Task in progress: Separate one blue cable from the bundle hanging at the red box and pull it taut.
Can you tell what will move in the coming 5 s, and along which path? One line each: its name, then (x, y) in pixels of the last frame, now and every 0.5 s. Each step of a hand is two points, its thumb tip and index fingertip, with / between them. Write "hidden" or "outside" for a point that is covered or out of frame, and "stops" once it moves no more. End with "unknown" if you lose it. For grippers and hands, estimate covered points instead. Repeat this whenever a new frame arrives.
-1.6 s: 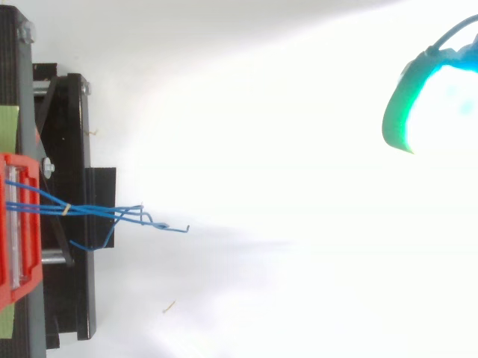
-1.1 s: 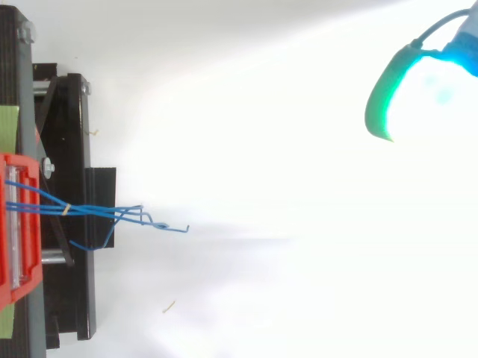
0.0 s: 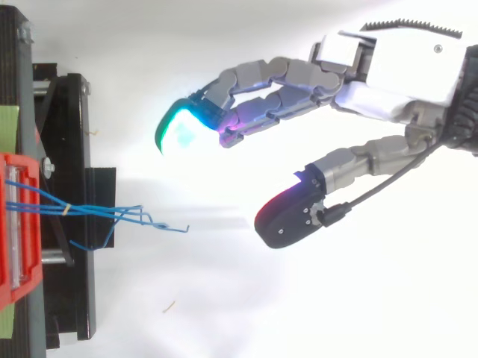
blue cable bundle: (97, 213) (97, 213) (97, 213) (97, 213) (97, 214) (97, 223) (96, 216) (93, 208) stops
robot hand: (256, 230)/(173, 158) (219, 236)/(144, 172) (183, 241)/(115, 186) (153, 249)/(92, 204) (155, 273)/(89, 235) (155, 299)/(79, 270) (150, 286)/(79, 261) (144, 266)/(82, 242) (142, 271)/(80, 251) (145, 250)/(87, 234) (146, 241)/(94, 226)

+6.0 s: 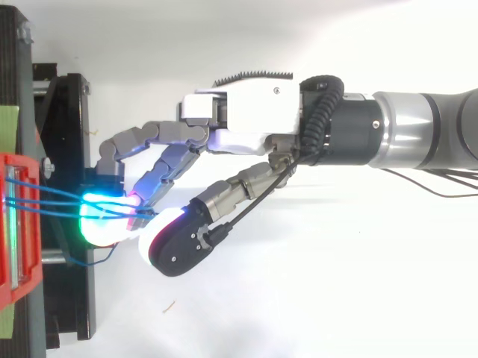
blue cable bundle: (93, 210) (94, 204) (96, 198) (99, 190) (102, 180) (101, 176) (101, 160) (103, 167) (106, 173) (113, 167) (120, 157)
robot hand: (146, 261)/(99, 245) (144, 248)/(104, 242) (140, 237)/(110, 236) (134, 231)/(115, 229) (128, 197)/(118, 222) (131, 197)/(121, 216) (135, 185)/(116, 195) (137, 201)/(114, 202) (139, 217)/(113, 208) (149, 212)/(126, 201) (162, 201)/(143, 189)

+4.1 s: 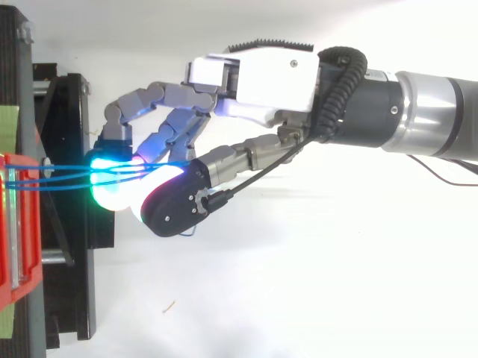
blue cable bundle: (107, 175) (114, 165) (122, 156) (124, 154) (125, 154) (127, 154) (128, 168) (130, 182) (128, 180) (127, 181) (126, 184)
robot hand: (139, 221)/(113, 210) (151, 210)/(129, 198) (164, 199)/(146, 187) (160, 196)/(144, 184) (151, 195)/(136, 182) (143, 193)/(129, 181) (149, 220)/(127, 198) (154, 244)/(125, 216) (137, 223)/(125, 211) (143, 233)/(126, 212) (139, 220)/(130, 214)

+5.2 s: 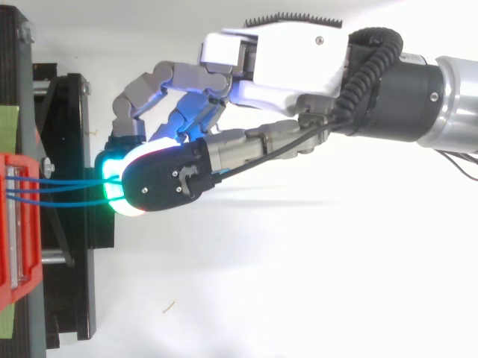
robot hand: (121, 189)/(131, 215) (138, 224)/(131, 216) (146, 237)/(135, 217) (149, 242)/(139, 217) (143, 232)/(144, 216) (137, 223)/(149, 214) (147, 235)/(150, 216) (164, 254)/(149, 216) (159, 250)/(151, 217) (155, 246)/(153, 217) (151, 242)/(155, 217)

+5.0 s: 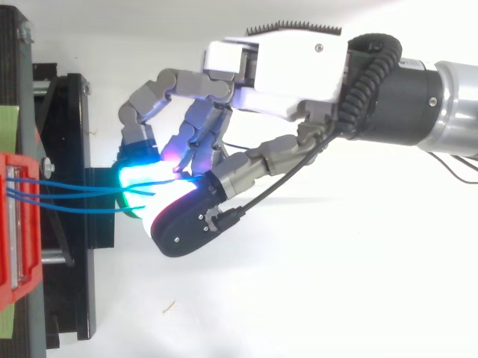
robot hand: (151, 242)/(155, 217) (152, 240)/(155, 217) (152, 240)/(155, 217) (152, 246)/(152, 216) (168, 262)/(153, 217) (168, 262)/(153, 217) (156, 249)/(153, 216) (153, 247)/(152, 216) (158, 253)/(152, 217) (153, 248)/(152, 216) (155, 250)/(152, 217)

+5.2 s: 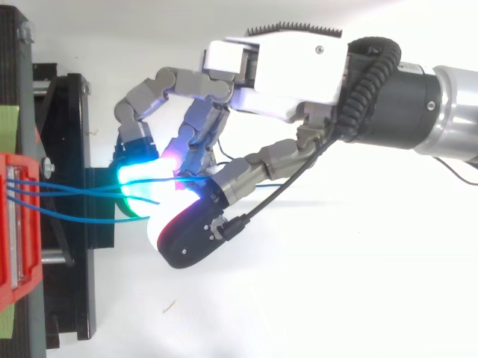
blue cable bundle: (126, 198) (126, 199) (125, 199) (125, 201) (125, 199) (118, 205) (117, 206) (117, 205) (119, 207) stops
robot hand: (157, 253)/(152, 217) (163, 259)/(152, 217) (168, 264)/(151, 217) (161, 255)/(149, 219) (157, 253)/(151, 217) (169, 262)/(140, 220) (163, 258)/(141, 220) (150, 246)/(145, 219) (173, 262)/(154, 220) (169, 255)/(160, 221) (168, 255)/(161, 221)

